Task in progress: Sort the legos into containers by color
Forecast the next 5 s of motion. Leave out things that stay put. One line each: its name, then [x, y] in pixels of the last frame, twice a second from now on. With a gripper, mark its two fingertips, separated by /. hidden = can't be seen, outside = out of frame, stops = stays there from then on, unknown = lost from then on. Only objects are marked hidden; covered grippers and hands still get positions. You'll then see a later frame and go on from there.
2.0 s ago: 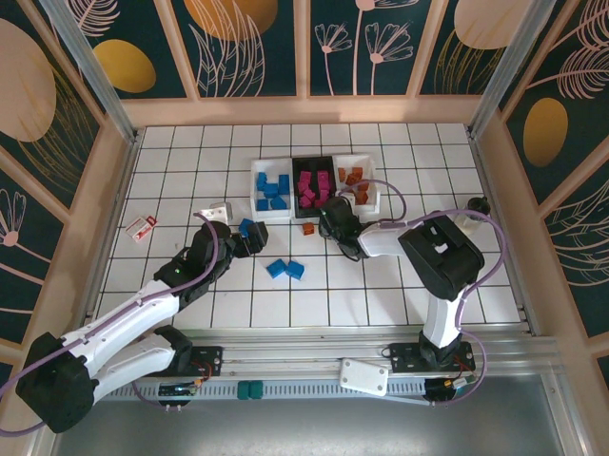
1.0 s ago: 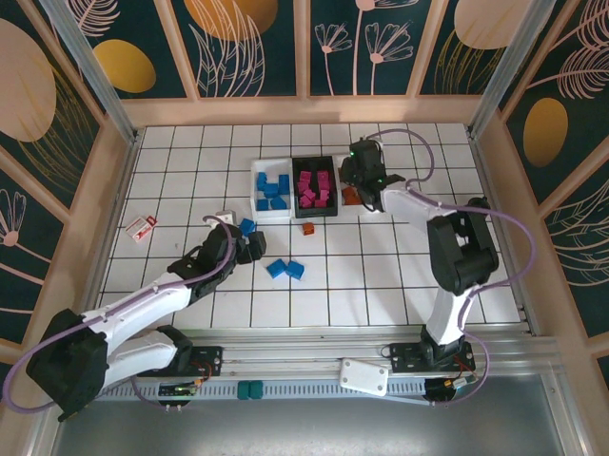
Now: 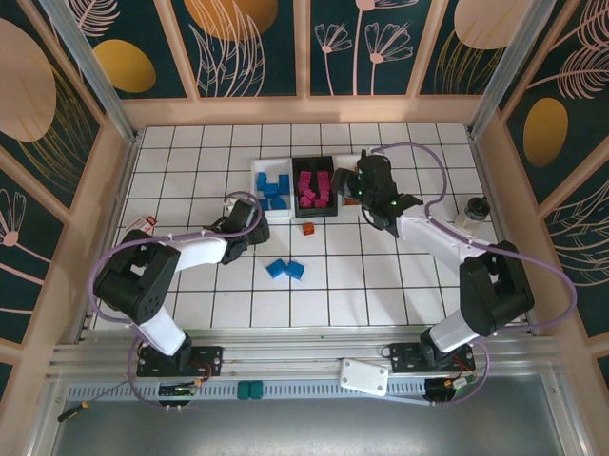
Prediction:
blue lego brick: [295, 270] [295, 270] [295, 270] [295, 270] hidden hidden [282, 235] [273, 174] [269, 177] stops
robot's left gripper: [237, 230]/[260, 226] [238, 227]/[254, 225] [244, 220]/[255, 218] [262, 184]/[277, 182] [248, 172]/[280, 165] [226, 215]/[257, 207] [217, 227]/[249, 218] [222, 241]/[252, 233] [241, 254]/[270, 251] [262, 260]/[290, 264] [271, 262]/[286, 266]
robot's right gripper: [339, 177]/[359, 181] [341, 176]/[361, 181] [345, 187]/[364, 193] [333, 213]/[352, 215] [292, 264]/[309, 254] [284, 277]/[298, 263] [283, 261]/[290, 254] [271, 169]/[280, 167] [266, 162]/[286, 160] [296, 183]/[317, 182] [311, 186]/[332, 187]

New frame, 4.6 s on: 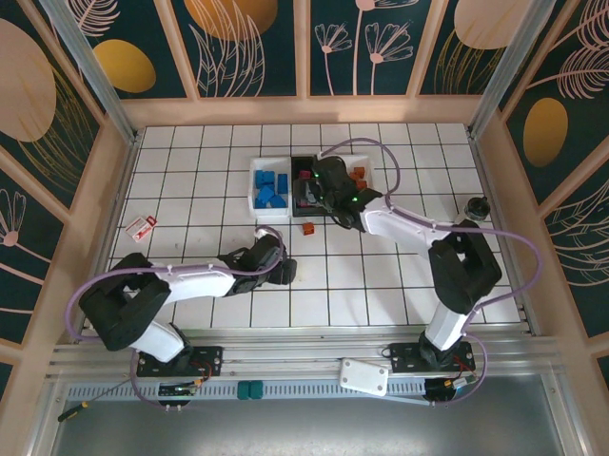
blue lego brick: hidden hidden [269, 293] hidden hidden hidden hidden [273, 296] hidden hidden [286, 235]
robot's left gripper: [263, 261]/[289, 266] [273, 263]/[285, 266] [269, 256]/[294, 261] [260, 288]/[283, 293] [251, 289]/[279, 295] [252, 300]/[278, 306] [270, 288]/[293, 296] [274, 285]/[294, 291] [271, 290]/[282, 294] [263, 214]/[276, 214] [261, 179]/[277, 178]
robot's right gripper: [301, 186]/[323, 185] [311, 185]/[332, 186] [317, 189]/[338, 190] [320, 196]/[341, 197] [324, 196]/[346, 198] [326, 198]/[347, 199] [329, 196]/[351, 198] [331, 197]/[353, 199] [333, 195]/[354, 198] [335, 195]/[356, 198] [330, 207]/[351, 208]

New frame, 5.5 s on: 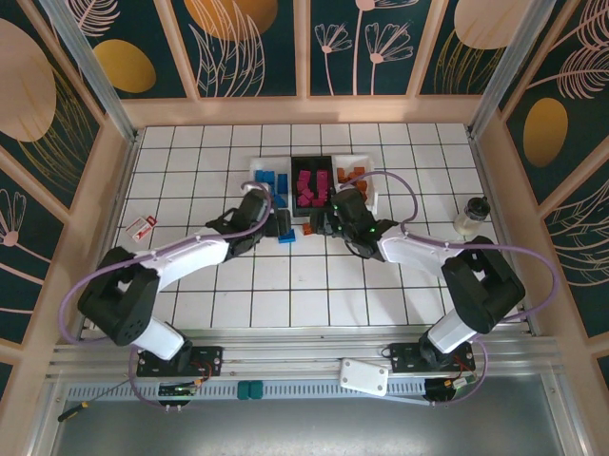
blue lego brick: [286, 235] hidden hidden hidden hidden hidden [268, 199] stops
orange lego brick: [308, 228] [308, 228] [308, 228] [308, 228] hidden hidden hidden hidden [346, 180] stops
robot's left gripper: [257, 216]/[283, 215] [273, 230]/[300, 232] [278, 230]/[292, 230] [266, 189]/[280, 187] [259, 175]/[287, 171] [244, 172]/[277, 166] [222, 184]/[256, 175] [209, 185]/[244, 174] [184, 198]/[218, 186] [159, 205]/[193, 195] [163, 212]/[197, 207]
robot's right gripper: [316, 218]/[337, 218] [325, 215]/[346, 216] [327, 215]/[348, 216] [319, 223]/[340, 223] [303, 241]/[324, 238] [303, 227]/[316, 226] [329, 201]/[337, 201] [349, 169]/[372, 174] [371, 175]/[402, 183] [396, 186]/[428, 199] [426, 196]/[460, 207]

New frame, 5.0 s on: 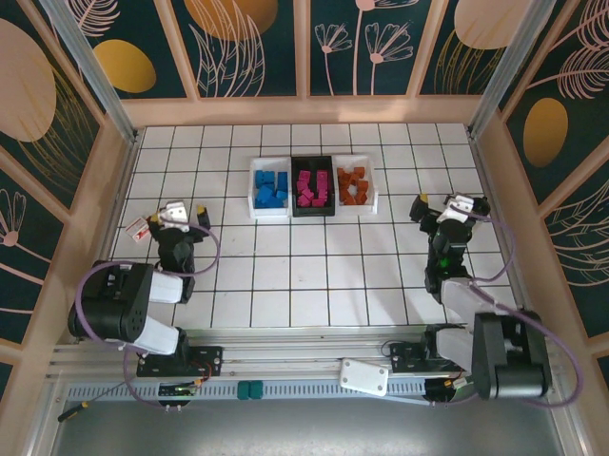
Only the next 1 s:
robot's right gripper: [426, 196]/[460, 207] [415, 209]/[447, 215] [421, 203]/[453, 212]

